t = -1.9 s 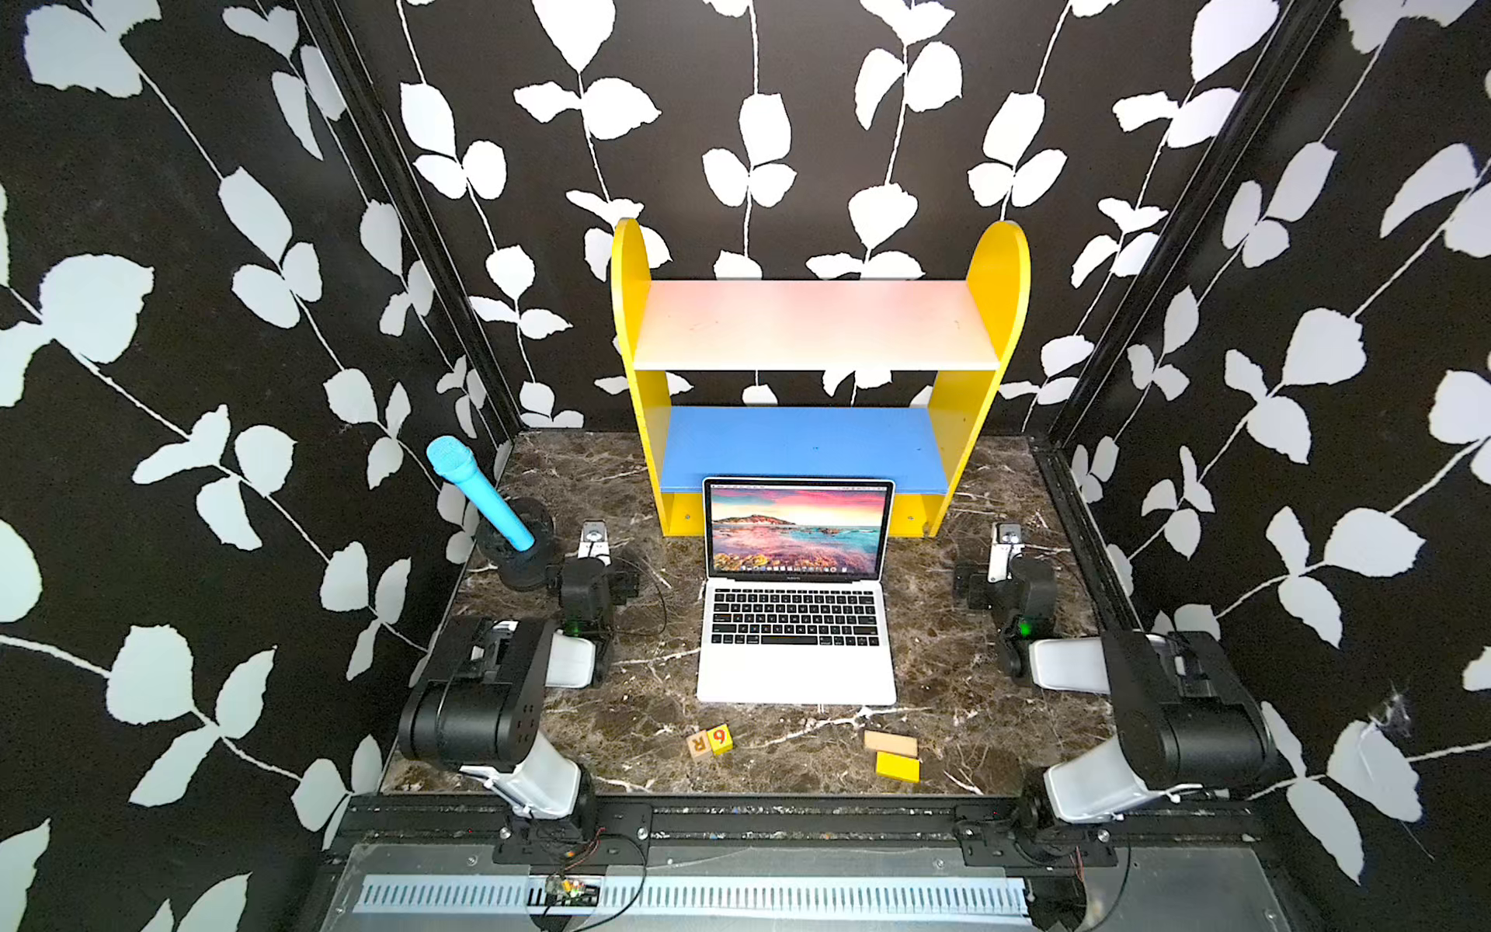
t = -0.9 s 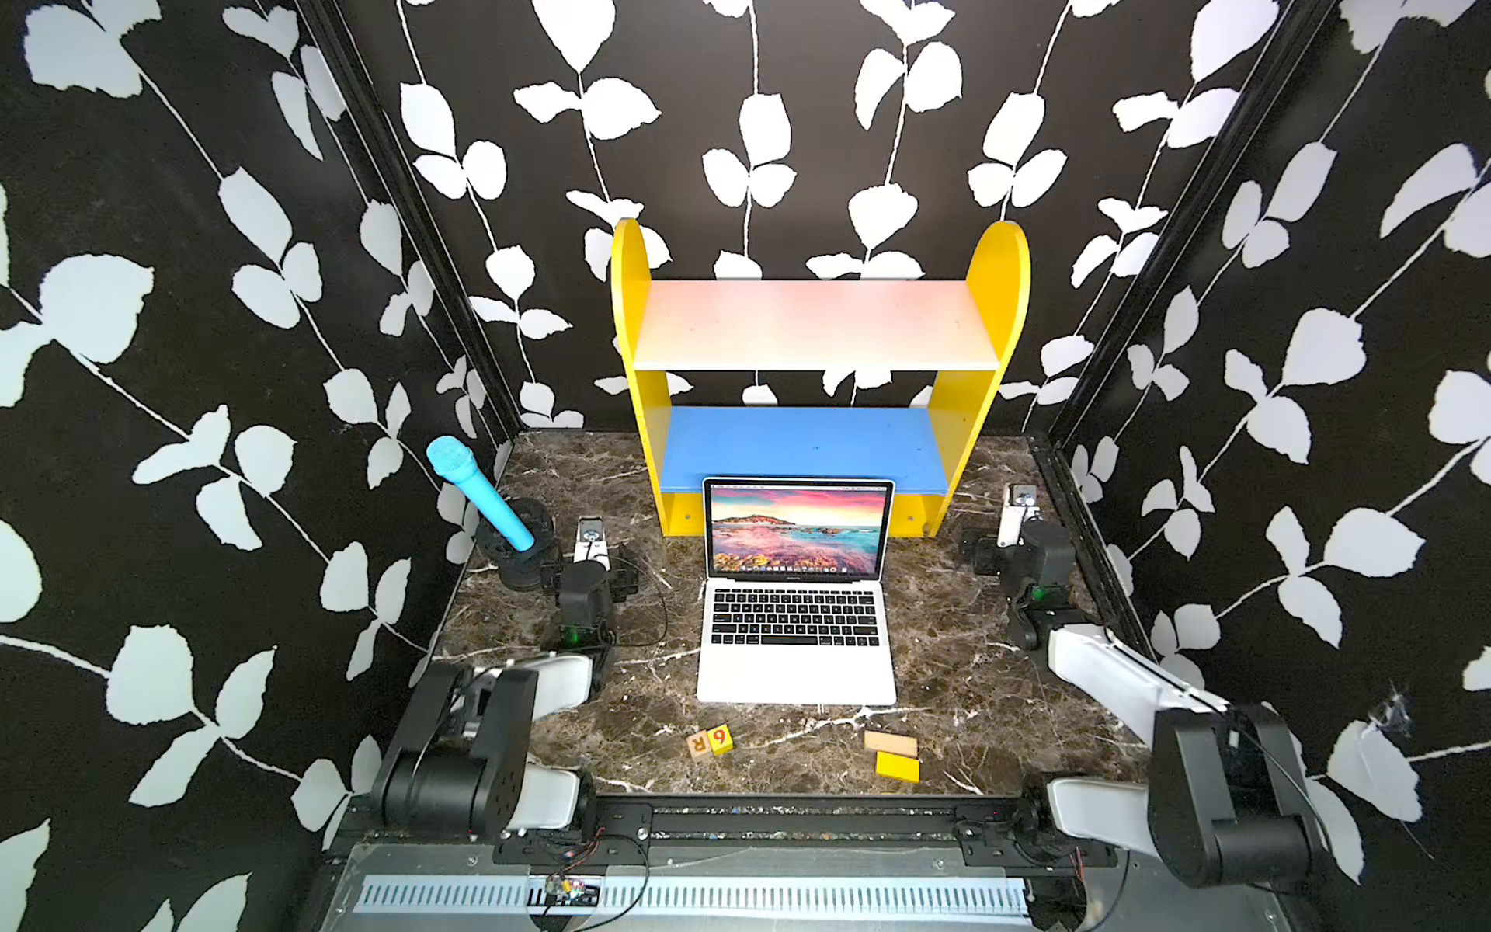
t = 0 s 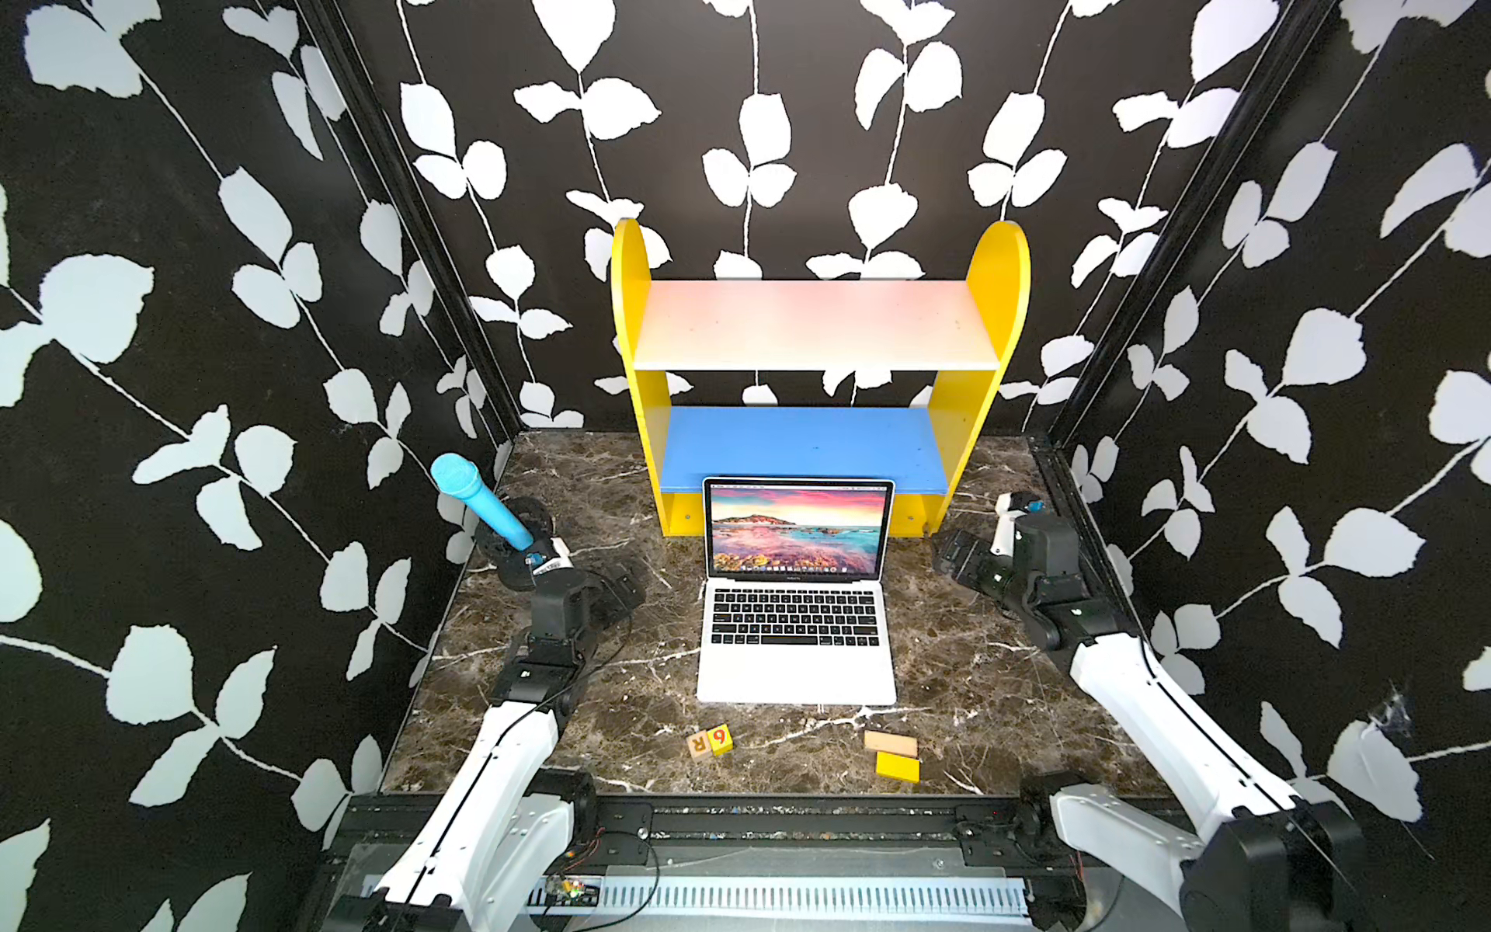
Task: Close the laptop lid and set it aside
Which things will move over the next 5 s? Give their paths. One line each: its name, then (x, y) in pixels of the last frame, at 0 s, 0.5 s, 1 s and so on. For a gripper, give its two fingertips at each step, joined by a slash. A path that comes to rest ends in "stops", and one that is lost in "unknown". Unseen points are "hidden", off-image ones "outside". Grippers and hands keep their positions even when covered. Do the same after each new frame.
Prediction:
robot's left gripper: (581, 593)/(631, 564) (617, 612)/(666, 589) (627, 624)/(674, 603) stops
robot's right gripper: (932, 538)/(977, 558) (859, 531)/(900, 534) (825, 488)/(850, 486) (808, 468)/(815, 467) (802, 464)/(804, 464) (802, 461)/(804, 461) (804, 468)/(806, 468) (799, 470)/(801, 470) (796, 476)/(798, 476) (795, 482)/(797, 482) (796, 489)/(798, 489)

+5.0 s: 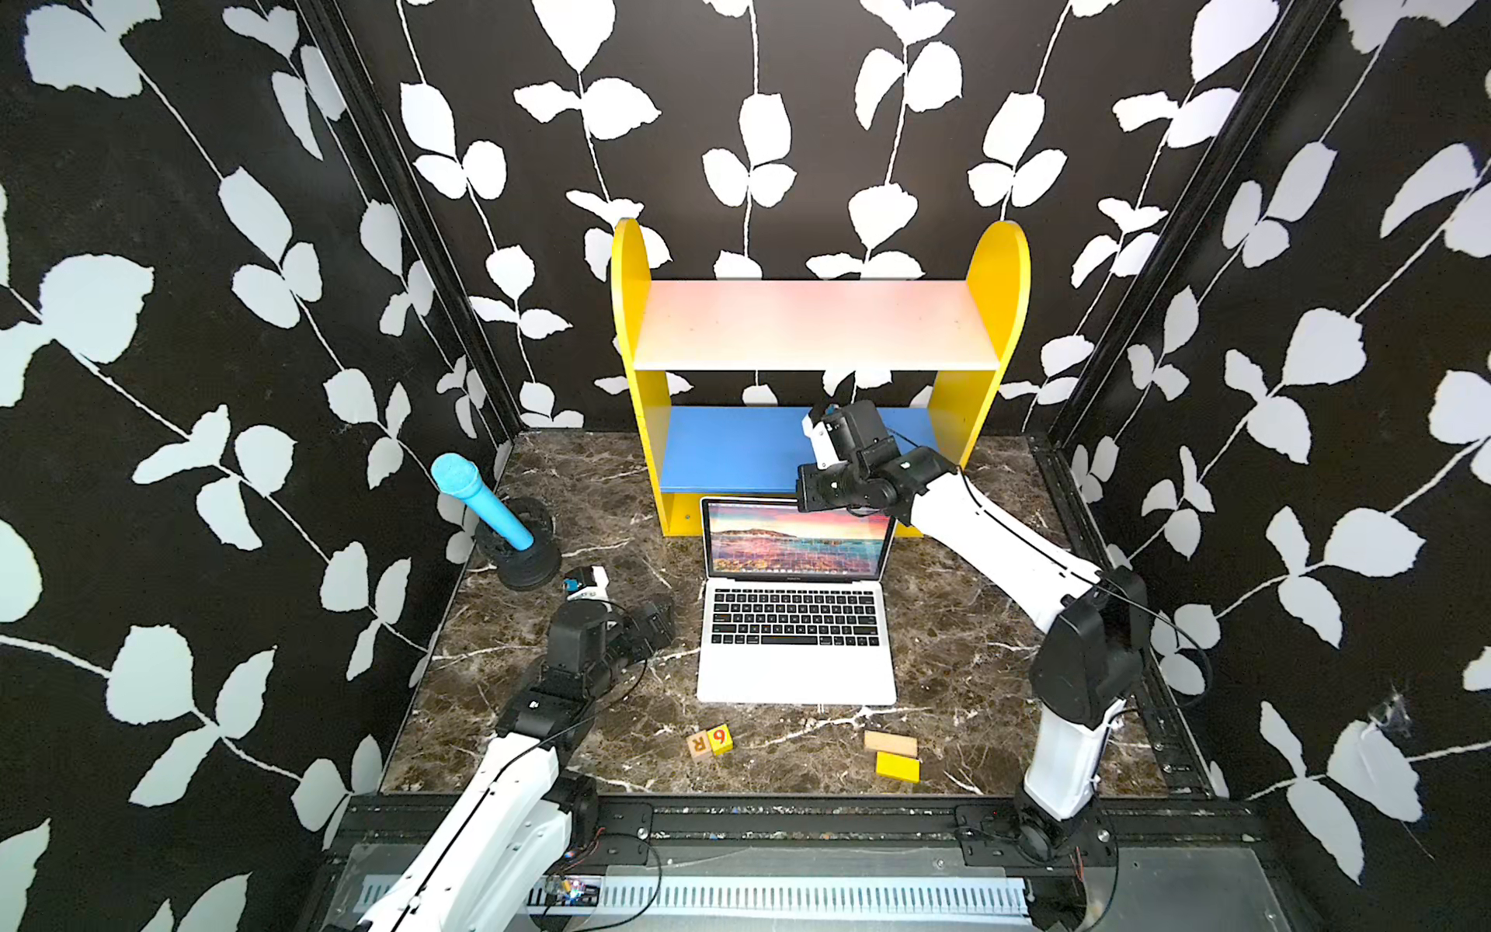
silver laptop: (797, 601) (797, 606) (797, 610) (797, 613) (797, 616) (797, 619) (797, 623) (797, 627) stops
robot's right gripper: (796, 489)/(798, 489) (798, 498)/(800, 498) (799, 506)/(800, 506) (796, 514)/(798, 514) (795, 521)/(797, 521) (795, 528)/(797, 528) (793, 536)/(795, 536) (791, 548)/(793, 548) (790, 550)/(792, 550) (786, 558)/(788, 557) (782, 566)/(784, 565)

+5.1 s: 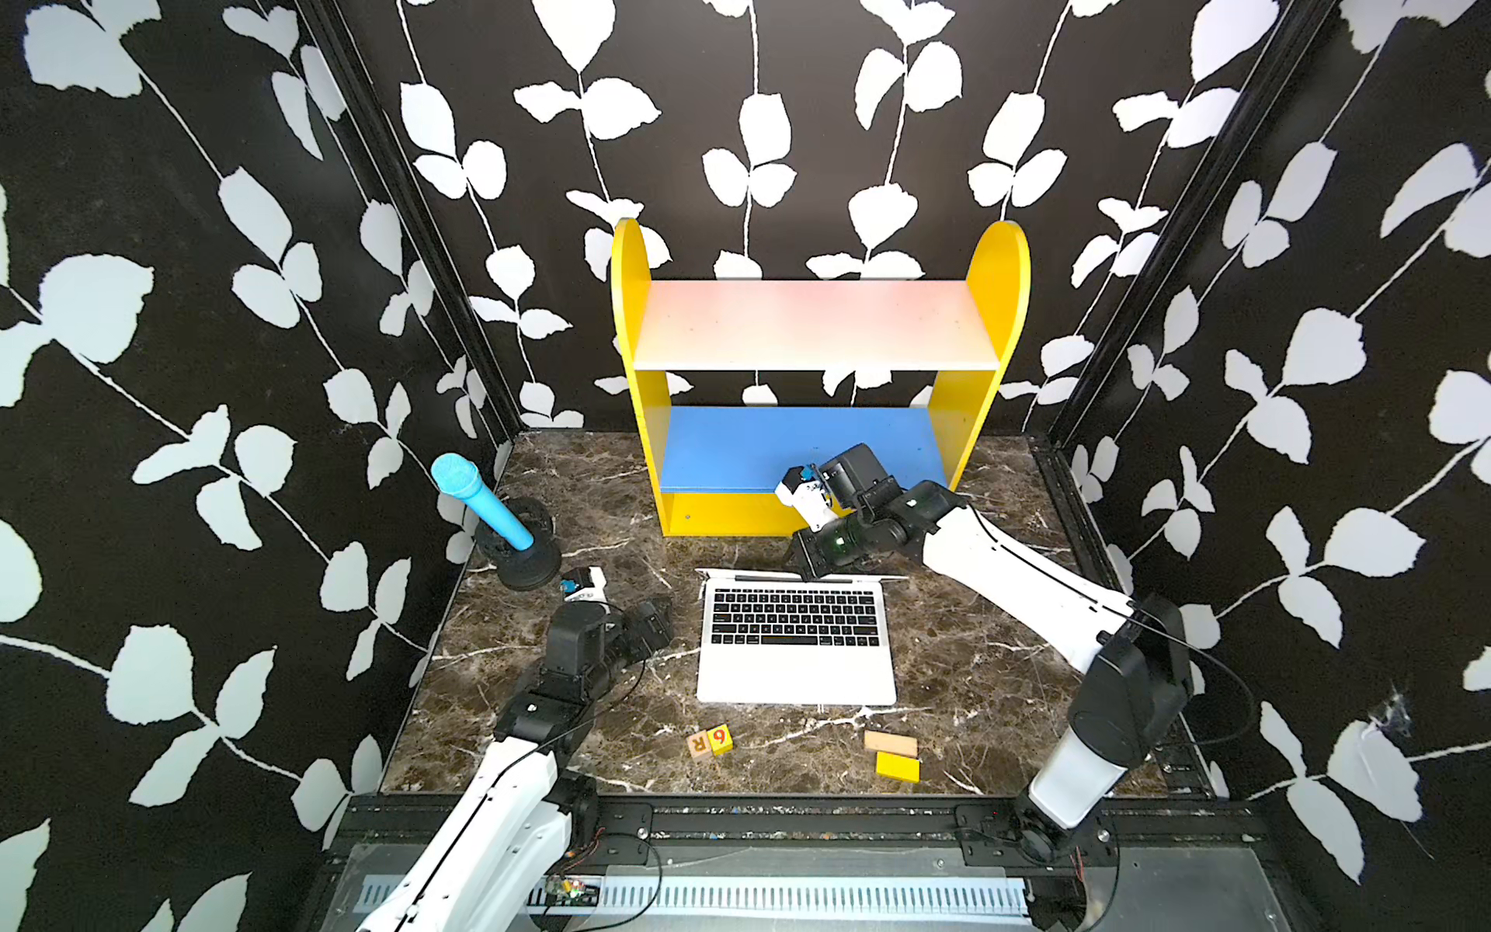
robot's right gripper: (782, 567)/(783, 566) (781, 579)/(783, 579) (777, 593)/(778, 592) (775, 605)/(777, 605) (775, 613)/(777, 613) (775, 623)/(776, 622) (774, 630)/(776, 629) (775, 637)/(776, 636) (776, 644)/(778, 643) (779, 646)/(780, 645) (795, 645)/(797, 644)

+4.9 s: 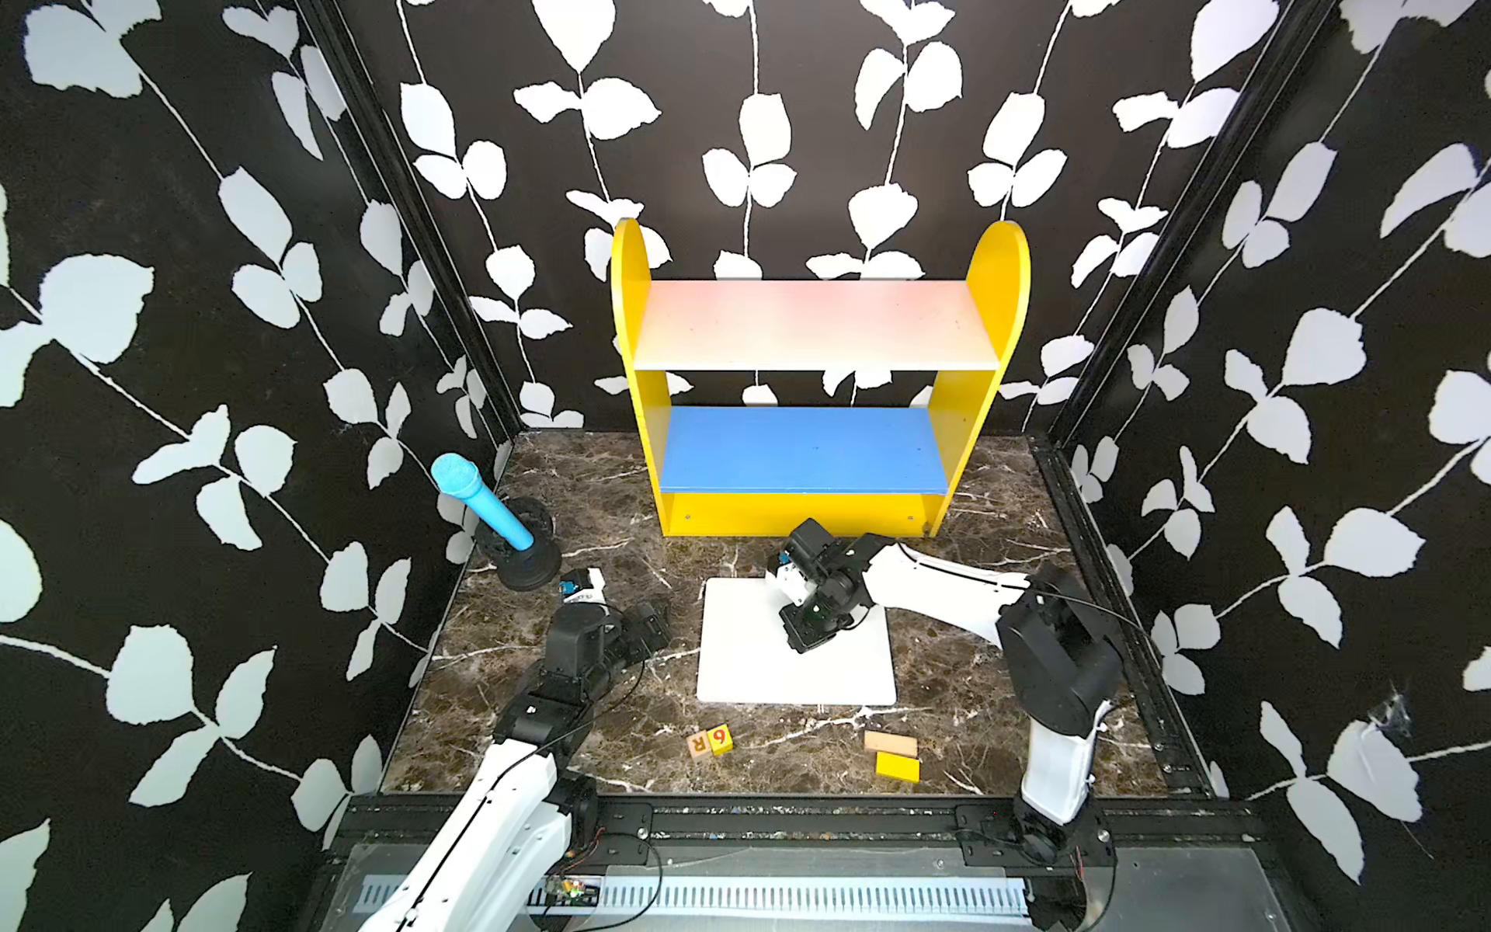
silver laptop: (797, 641) (797, 641) (797, 641) (797, 641) (796, 640) (790, 634) (790, 631) (794, 631) (794, 627) (791, 622) (788, 604)
robot's left gripper: (620, 624)/(667, 603) (632, 636)/(679, 615) (658, 648)/(706, 633) (673, 665)/(721, 651) (690, 665)/(732, 654) (698, 657)/(731, 648) (701, 655)/(730, 642) (713, 661)/(735, 647) (716, 658)/(731, 646) (713, 649)/(722, 640) (709, 632)/(714, 624)
robot's right gripper: (791, 646)/(793, 645) (833, 665)/(850, 658) (868, 674)/(907, 671) (879, 688)/(919, 698) (860, 666)/(893, 679) (858, 657)/(884, 672) (863, 656)/(881, 670) (864, 666)/(876, 678) (868, 660)/(876, 669) (868, 651)/(875, 660) (868, 637)/(872, 646)

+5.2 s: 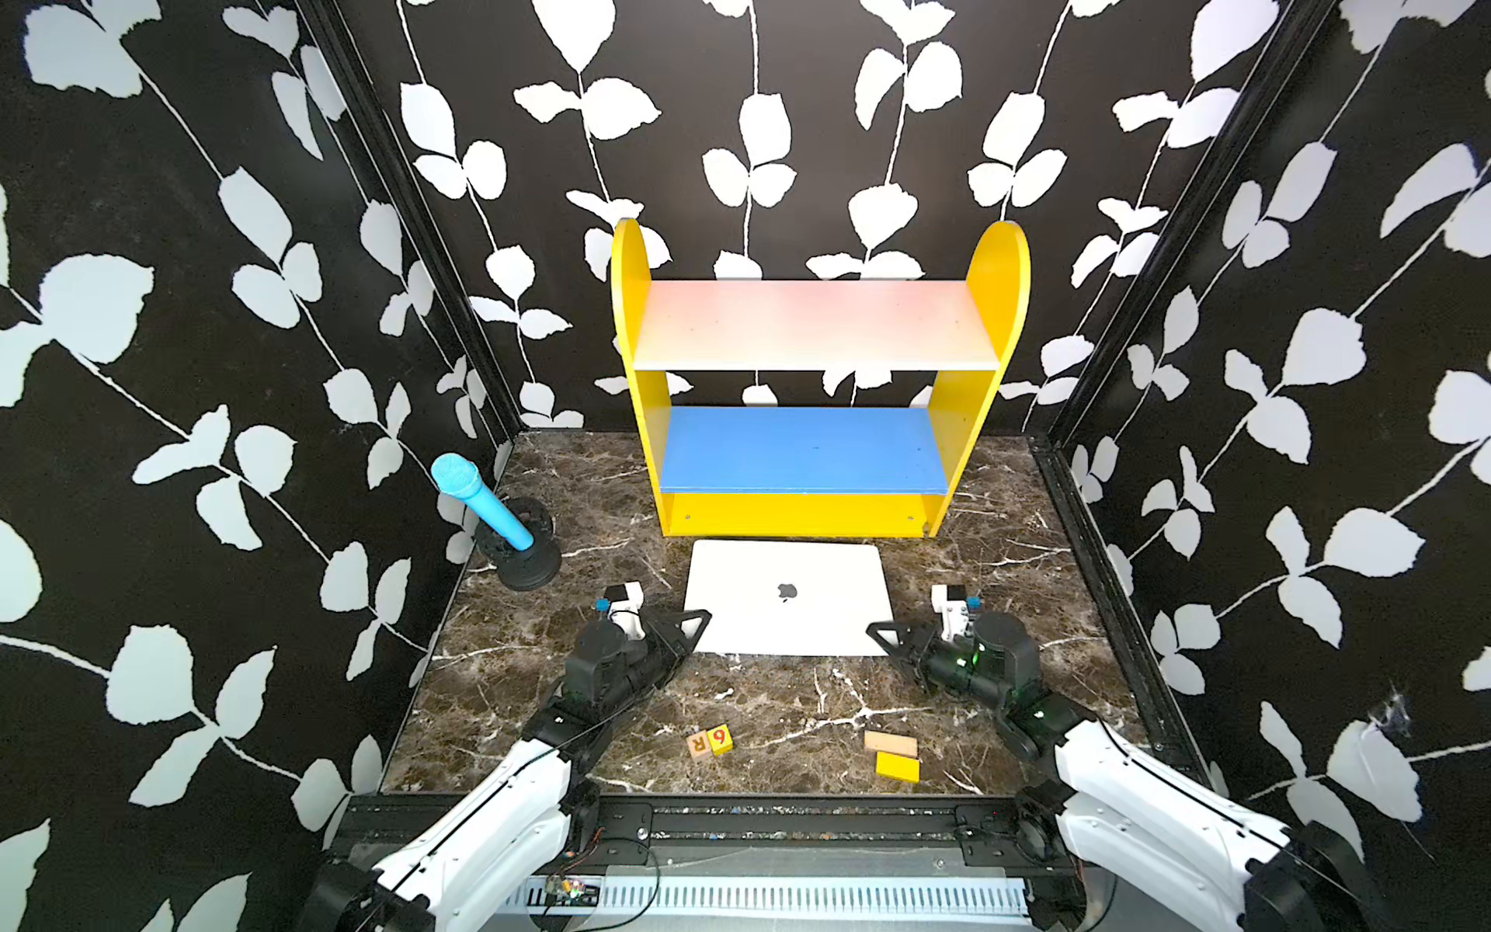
silver laptop: (787, 596) (787, 576) (789, 552) (792, 528) (795, 505) (797, 484) (798, 463) (800, 449) (807, 431) (811, 412) (812, 397)
robot's left gripper: (706, 623)/(710, 616) (703, 608)/(706, 602) (703, 583)/(704, 577) (704, 557)/(705, 552) (703, 534)/(704, 529) (700, 515)/(702, 510) (699, 494)/(700, 489) (699, 480)/(700, 475) (705, 459)/(707, 454) (709, 437)/(711, 431) (713, 424)/(715, 418)
robot's right gripper: (869, 630)/(872, 637) (872, 610)/(874, 616) (875, 589)/(876, 594) (879, 569)/(881, 575) (885, 551)/(886, 557) (890, 534)/(890, 539) (893, 514)/(893, 520) (895, 503)/(896, 508) (900, 487)/(901, 493) (903, 466)/(904, 472) (902, 446)/(904, 453)

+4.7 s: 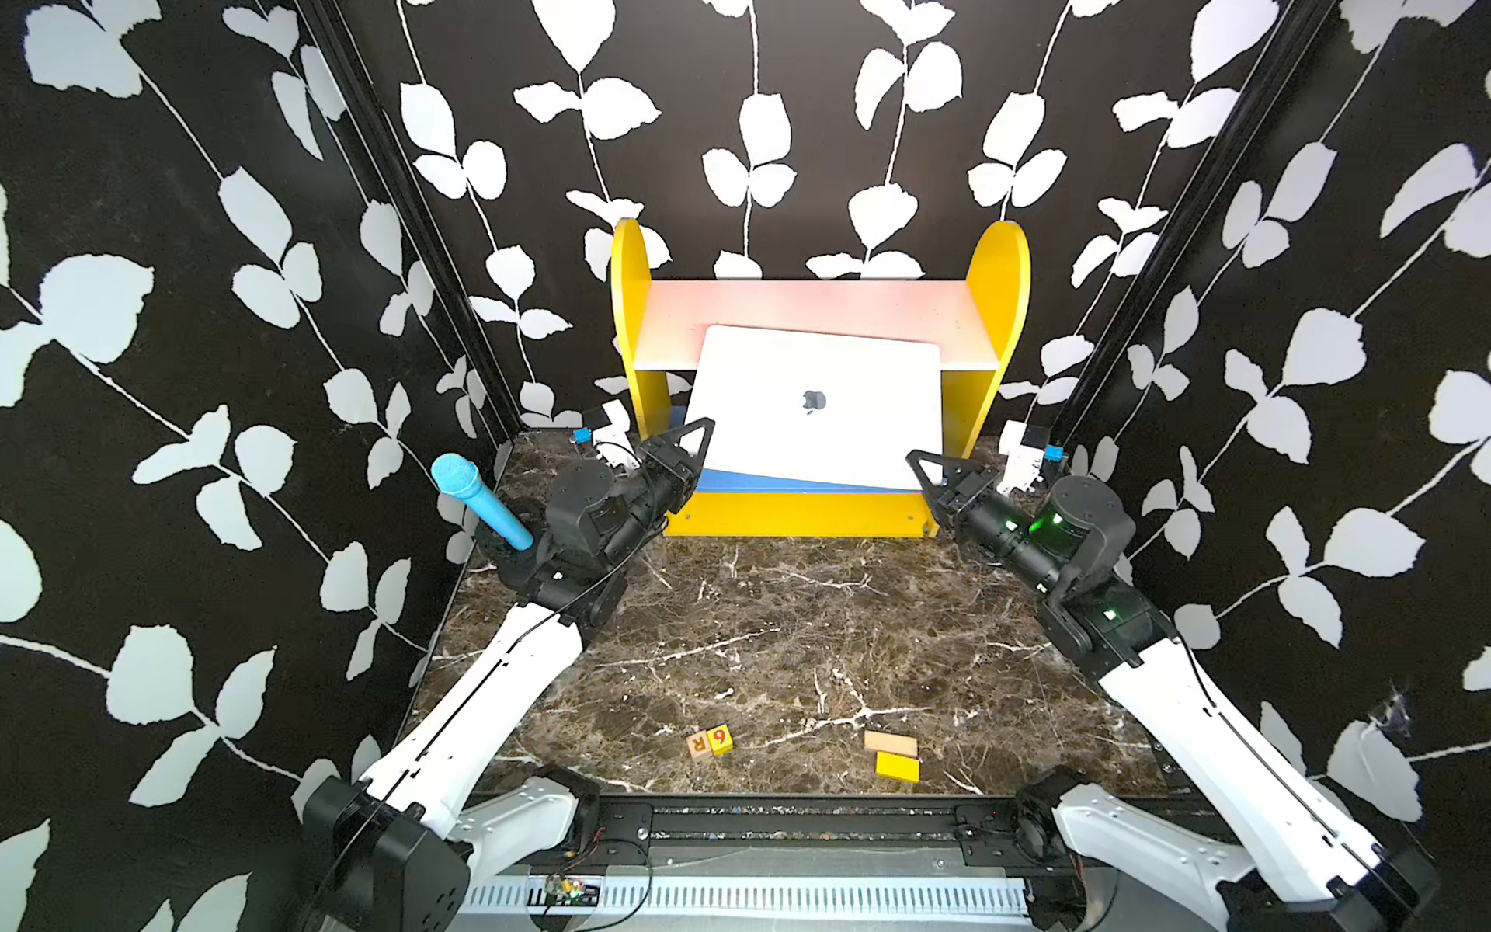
silver laptop: (813, 405) (812, 390) (811, 374) (812, 360) (809, 354) stops
robot's left gripper: (714, 431)/(715, 425) (714, 412)/(716, 406) (714, 398)/(716, 391) (716, 386)/(718, 378) (719, 381)/(723, 371) (738, 383)/(747, 364) (733, 387)/(751, 354) (724, 395)/(744, 365) (725, 414)/(742, 396) (737, 408)/(743, 403) (743, 401)/(746, 398)
robot's right gripper: (905, 457)/(906, 464) (902, 433)/(904, 441) (899, 418)/(900, 425) (899, 400)/(901, 408) (900, 388)/(902, 397) (885, 384)/(891, 404) (894, 381)/(903, 408) (905, 392)/(913, 415) (889, 415)/(894, 426) (848, 421)/(850, 423) (839, 416)/(840, 418)

